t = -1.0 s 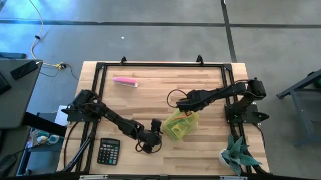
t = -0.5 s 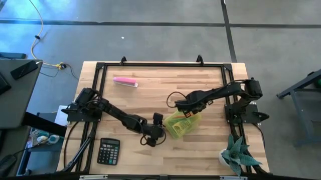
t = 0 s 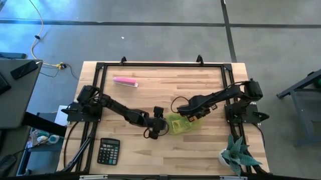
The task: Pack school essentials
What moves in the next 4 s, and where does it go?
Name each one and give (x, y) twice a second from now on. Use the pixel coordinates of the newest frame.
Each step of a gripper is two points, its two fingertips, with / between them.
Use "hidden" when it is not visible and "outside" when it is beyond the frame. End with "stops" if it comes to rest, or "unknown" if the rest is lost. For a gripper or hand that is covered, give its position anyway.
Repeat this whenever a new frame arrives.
robot's left gripper: (166, 119)/(164, 126) (165, 116)/(164, 122) (164, 113)/(163, 119) (153, 100)/(153, 107) (137, 101)/(137, 104) (130, 103)/(130, 103) (128, 104)/(128, 104) stops
robot's right gripper: (201, 114)/(204, 113) (203, 114)/(206, 113) (200, 104)/(203, 103) (196, 91)/(197, 89) (195, 102)/(195, 99) (198, 99)/(198, 99) (194, 103)/(194, 103) (191, 105)/(191, 105) (197, 103)/(197, 103)

